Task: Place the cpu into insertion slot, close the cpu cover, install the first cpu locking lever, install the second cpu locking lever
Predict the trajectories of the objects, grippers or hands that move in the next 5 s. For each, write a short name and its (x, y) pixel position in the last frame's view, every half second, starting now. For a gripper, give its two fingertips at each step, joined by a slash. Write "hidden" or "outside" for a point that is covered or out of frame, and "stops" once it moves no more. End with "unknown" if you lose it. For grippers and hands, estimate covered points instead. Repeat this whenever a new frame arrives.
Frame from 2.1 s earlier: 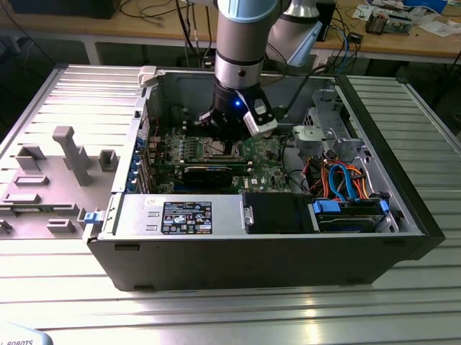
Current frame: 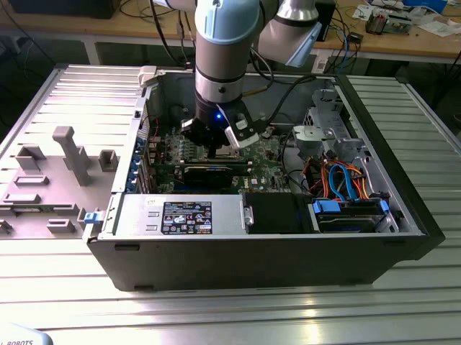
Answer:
gripper: (212, 154)/(212, 154) (211, 156)/(211, 156) (209, 156)/(209, 156) (208, 156)/(208, 156) (206, 157)/(205, 157) (205, 158)/(205, 158) (205, 160)/(205, 160) (204, 160)/(204, 160) (204, 160)/(204, 160) stops

